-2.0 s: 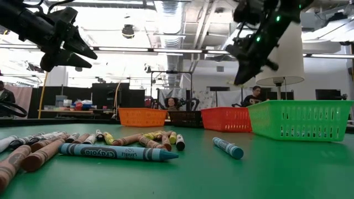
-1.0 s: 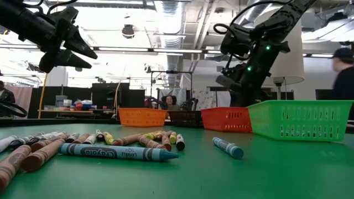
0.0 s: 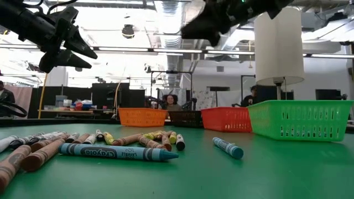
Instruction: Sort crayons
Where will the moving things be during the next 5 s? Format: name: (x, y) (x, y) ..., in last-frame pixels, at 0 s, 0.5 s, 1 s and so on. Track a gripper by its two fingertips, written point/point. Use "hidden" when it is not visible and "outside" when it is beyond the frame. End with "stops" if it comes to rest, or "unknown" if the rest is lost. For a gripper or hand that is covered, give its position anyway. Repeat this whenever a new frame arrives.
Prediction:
yellow crayon: (153, 135) (153, 135) (153, 135) (153, 135) (153, 135) (157, 135) (163, 135) stops
yellow crayon: (157, 136) (157, 136) (157, 136) (157, 136) (157, 136) (163, 136) (170, 136) (175, 137) (177, 137) (181, 137) (181, 137)
yellow crayon: (173, 138) (173, 138) (173, 138) (173, 138) (173, 138) (178, 139) (202, 140) (220, 140) stops
blue crayon: (228, 148) (228, 148) (228, 148) (228, 148) (228, 148) (228, 148) (245, 148) (266, 148) (274, 149) (270, 149) (271, 149)
gray-wrapped black crayon: (180, 142) (180, 142) (180, 142) (180, 142) (180, 142) (183, 141) (207, 143) (224, 145) stops
brown crayon: (166, 142) (166, 142) (166, 142) (166, 142) (166, 142) (167, 142) (190, 144) (206, 145) stops
brown crayon: (164, 135) (164, 135) (164, 135) (164, 135) (164, 135) (170, 135) (186, 136) (196, 137) stops
robot's right gripper: (180, 32)/(180, 36) (153, 52)/(151, 53) (150, 86)/(146, 85) (147, 104)/(142, 102) (151, 121)/(145, 118) (152, 131)/(147, 129) (151, 129)/(147, 127) (166, 128)/(160, 127) (169, 136)/(162, 135) (167, 136)/(162, 134) (164, 134)/(163, 134)

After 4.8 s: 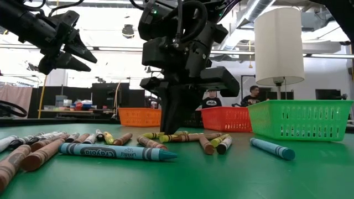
yellow crayon: (164, 134) (164, 134) (160, 125) (156, 100) (150, 81) (151, 77) (165, 82) (186, 68) (212, 42) (236, 20) (260, 32)
brown crayon: (123, 139) (123, 139) (123, 139) (123, 139) (123, 139) (123, 139) (123, 139) (125, 139) stops
robot's right gripper: (165, 135)/(163, 134) (163, 134)/(163, 134) (160, 124)/(160, 124) (158, 100)/(157, 100) (149, 79)/(149, 79) (150, 76)/(150, 76) (163, 79)/(163, 79) (185, 81)/(185, 81) (208, 45)/(208, 45) (233, 18)/(233, 18) (263, 32)/(263, 32)

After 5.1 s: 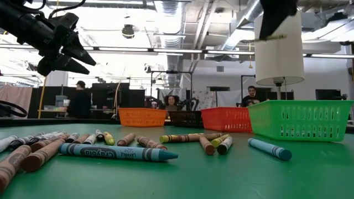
yellow crayon: (264, 39) (250, 69) (237, 84) (231, 92) (233, 99) hidden hidden hidden hidden hidden hidden
robot's right gripper: (262, 40)/(262, 40) (246, 68)/(246, 68) (232, 83)/(233, 83) (229, 92)/(229, 92) (230, 98)/(230, 98) (227, 118)/(228, 118) (227, 123)/(229, 123) (215, 107)/(218, 108) (186, 48)/(186, 51) (178, 76)/(174, 77) (183, 115)/(178, 114)

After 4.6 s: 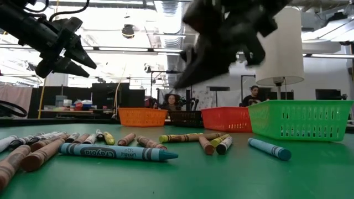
yellow crayon: (181, 137) (181, 137) (181, 137) (182, 137) (178, 137) (176, 137) (180, 118) (185, 95) (206, 87) hidden hidden
robot's right gripper: (178, 91)/(175, 90) (183, 114)/(178, 113) (187, 122)/(182, 121) (191, 130)/(186, 128) (196, 143)/(191, 141) (195, 145)/(195, 145) (192, 122)/(192, 122) (183, 83)/(183, 83) (211, 87)/(211, 87) (238, 100)/(238, 100) (241, 116)/(241, 116)

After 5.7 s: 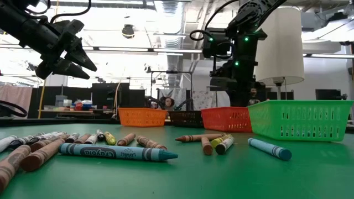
yellow crayon: (221, 140) (221, 140) (221, 140) (221, 140) (221, 140) (221, 140) (221, 140) (217, 140) (213, 140) stops
gray-wrapped black crayon: (225, 145) (225, 145) (225, 145) (225, 145) (225, 145) (225, 145) (225, 145) (231, 145) (238, 146) (242, 146) (242, 146)
brown crayon: (206, 145) (206, 145) (206, 145) (206, 145) (206, 145) (206, 145) (206, 145) (195, 144) (183, 143) (175, 142) (174, 142)
brown crayon: (201, 138) (201, 138) (201, 138) (201, 138) (201, 138) (201, 138) (201, 138) (197, 137) (194, 136) (187, 135) (176, 134)
robot's right gripper: (235, 117)/(235, 117) (234, 117)/(234, 117) (232, 124)/(232, 124) (231, 125)/(231, 125) (226, 115)/(229, 115) (203, 79)/(202, 80) (216, 77)/(209, 78) (229, 136)/(220, 134) (226, 137)/(217, 136) (228, 150)/(219, 148) (224, 150)/(224, 150)

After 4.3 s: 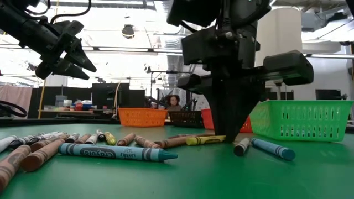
yellow crayon: (211, 140) (211, 140) (211, 139) (200, 92) (211, 79) (222, 81) (224, 86) (225, 80) stops
brown crayon: (191, 136) (180, 134) (169, 133) (162, 132) stops
robot's right gripper: (234, 148)/(224, 146) (225, 150)/(223, 149) (224, 143)/(224, 143) (206, 91)/(206, 91) (217, 71)/(217, 71) (221, 79)/(221, 79) (228, 92)/(228, 92) (228, 82)/(228, 82) (229, 80)/(230, 80) (230, 81)/(230, 81) (235, 83)/(235, 83)

